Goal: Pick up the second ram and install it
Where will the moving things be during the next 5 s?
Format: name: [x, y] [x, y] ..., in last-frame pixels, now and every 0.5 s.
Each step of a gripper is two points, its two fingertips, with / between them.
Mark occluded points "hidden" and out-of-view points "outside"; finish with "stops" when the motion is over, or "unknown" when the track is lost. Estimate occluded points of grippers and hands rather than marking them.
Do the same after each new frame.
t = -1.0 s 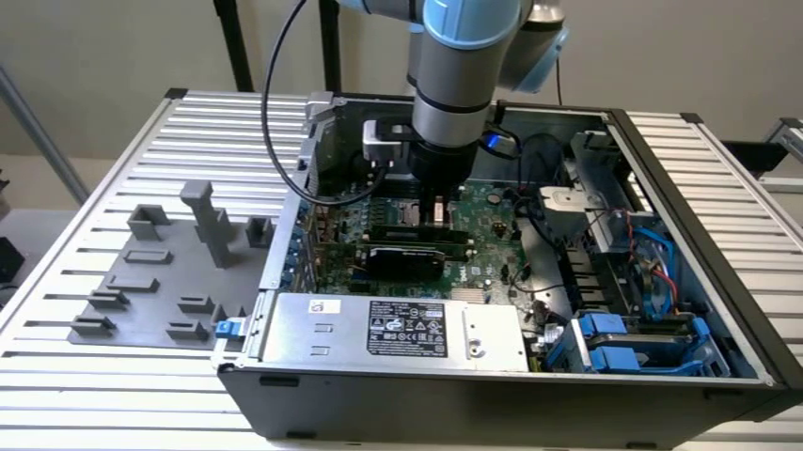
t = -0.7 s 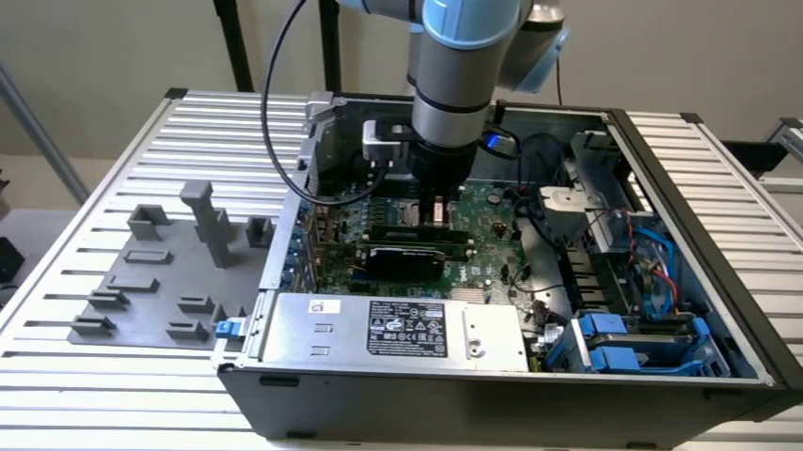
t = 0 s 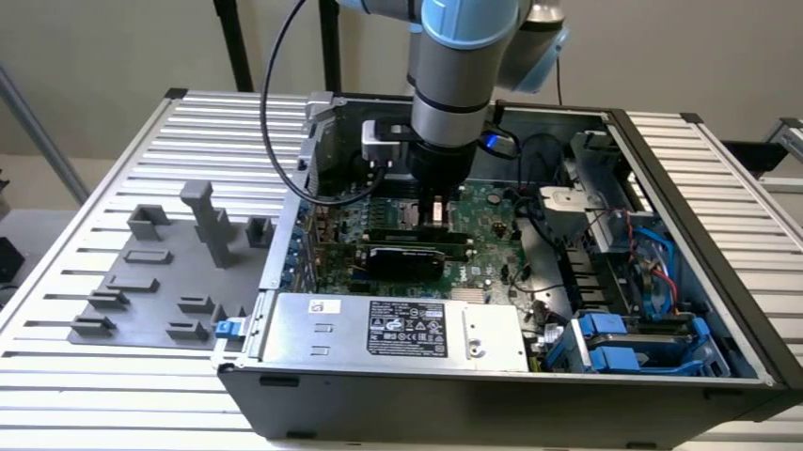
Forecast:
gripper: [423, 211]/[427, 258] [423, 206]/[428, 253] [425, 197]/[429, 244] [425, 225]/[425, 225] [425, 225]/[425, 225] [425, 225]/[425, 225] [425, 225]/[425, 225] [423, 228]/[423, 228] [422, 232]/[422, 232] stops

